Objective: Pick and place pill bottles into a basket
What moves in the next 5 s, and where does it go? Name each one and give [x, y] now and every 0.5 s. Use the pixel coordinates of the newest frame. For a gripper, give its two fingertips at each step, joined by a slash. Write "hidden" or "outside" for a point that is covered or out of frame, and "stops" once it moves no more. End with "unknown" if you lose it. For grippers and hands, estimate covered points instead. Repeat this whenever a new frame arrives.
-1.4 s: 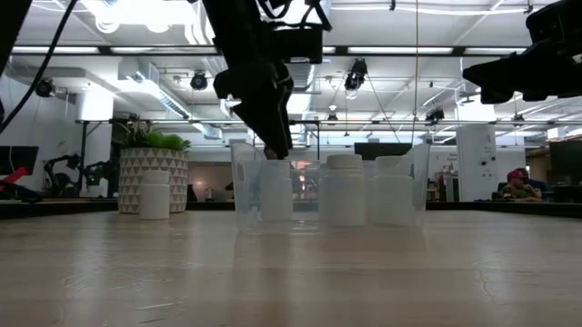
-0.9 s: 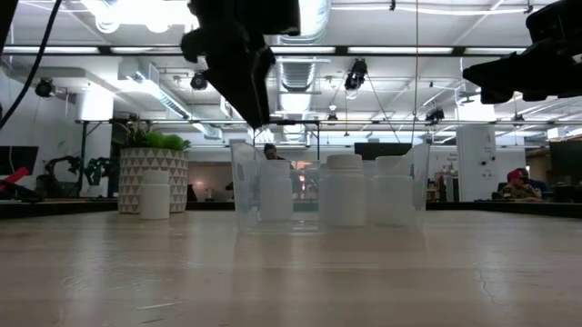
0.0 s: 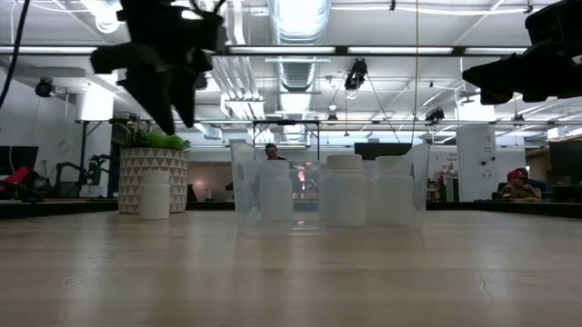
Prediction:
white pill bottle: [155, 195] [155, 195] [155, 195] [155, 195] [155, 195] [147, 195] [170, 161] [207, 126] [226, 104] [261, 88] [278, 131]
robot's left gripper: [198, 122]/[183, 128] [177, 128]/[164, 131] [174, 154]/[162, 157] [176, 165]/[165, 169] [176, 175]/[164, 181] [167, 177]/[160, 180] [184, 148]/[175, 148] [221, 88]/[210, 86] [246, 81]/[233, 80] [272, 52]/[261, 51] [296, 86]/[284, 88]

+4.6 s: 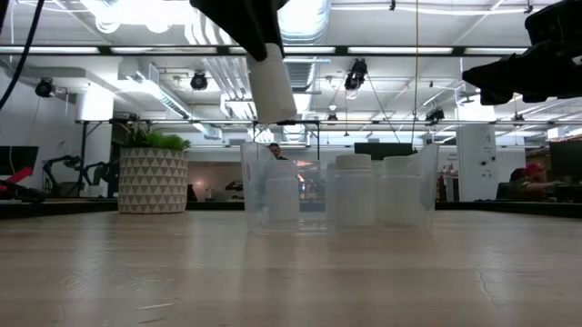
white pill bottle: [271, 84] [279, 143] [293, 152] [295, 165] [298, 178] [300, 191] stops
robot's left gripper: [281, 47]/[270, 46] [296, 100]/[284, 104] [309, 110]/[299, 115] [306, 125]/[295, 130] [306, 131]/[293, 136] [307, 130]/[292, 137] [293, 91]/[283, 94] [263, 80]/[256, 79] [209, 81]/[206, 77] [165, 57]/[160, 47] [137, 38]/[123, 26]

